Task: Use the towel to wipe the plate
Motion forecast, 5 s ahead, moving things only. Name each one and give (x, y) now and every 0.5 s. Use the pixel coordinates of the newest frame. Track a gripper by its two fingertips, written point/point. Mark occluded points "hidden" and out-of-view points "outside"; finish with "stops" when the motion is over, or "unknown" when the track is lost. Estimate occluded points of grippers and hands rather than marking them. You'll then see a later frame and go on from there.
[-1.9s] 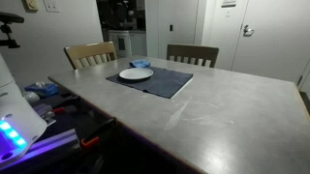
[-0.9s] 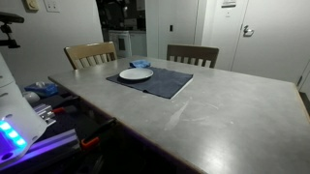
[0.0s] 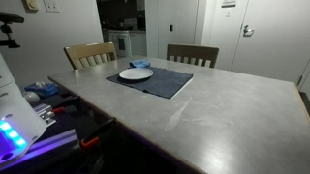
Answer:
gripper: outside/(127, 1) (151, 6)/(136, 10) (149, 15)/(135, 18) (148, 31)/(135, 33) (148, 39)/(136, 40) (147, 44)/(135, 45) (146, 53)/(135, 52) (143, 59)/(131, 58) (144, 62)/(133, 60) (144, 63)/(133, 62) (143, 66)/(134, 65)

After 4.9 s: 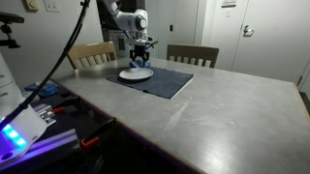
blue towel: (140, 64) (140, 64) (137, 63) (133, 61) (130, 59) (136, 62) (140, 64) (134, 64) (129, 68) (128, 70) (128, 73)
gripper: (143, 66)/(134, 64) (141, 66)/(137, 65) (138, 65)/(136, 65) (134, 62)/(133, 62) (132, 60)/(131, 60) (137, 62)/(136, 62) (141, 64)/(140, 63) (134, 64)/(133, 64) (131, 67)/(129, 67) (128, 72)/(127, 72) (130, 74)/(129, 74)

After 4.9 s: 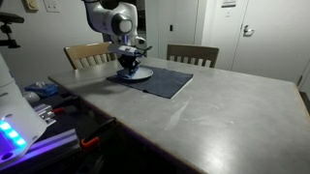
blue towel: (128, 73) (132, 74) (136, 74) (143, 73) (139, 72) (133, 72) (131, 73) (131, 74) (136, 73) (141, 72) (141, 71)
gripper: (130, 74)/(128, 74) (133, 77)/(132, 77) (138, 78)/(138, 78) (146, 76)/(145, 76) (143, 72)/(142, 72) (136, 73)/(134, 72) (133, 76)/(132, 76) (134, 78)/(133, 78) (137, 78)/(136, 78) (146, 75)/(145, 75) (143, 72)/(141, 72)

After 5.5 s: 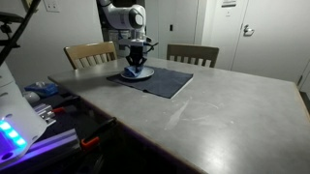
blue towel: (134, 71) (133, 73) (138, 74) (143, 75) (144, 74) (143, 72) (139, 70) (136, 66) (137, 57) (137, 56) (138, 62)
gripper: (136, 73)/(135, 73) (135, 76)/(134, 76) (143, 79)/(142, 79) (146, 78)/(145, 78) (147, 77)/(146, 77) (145, 74)/(144, 74) (139, 72)/(138, 72) (138, 67)/(137, 67) (140, 55)/(139, 55) (139, 55)/(138, 55) (139, 64)/(138, 64)

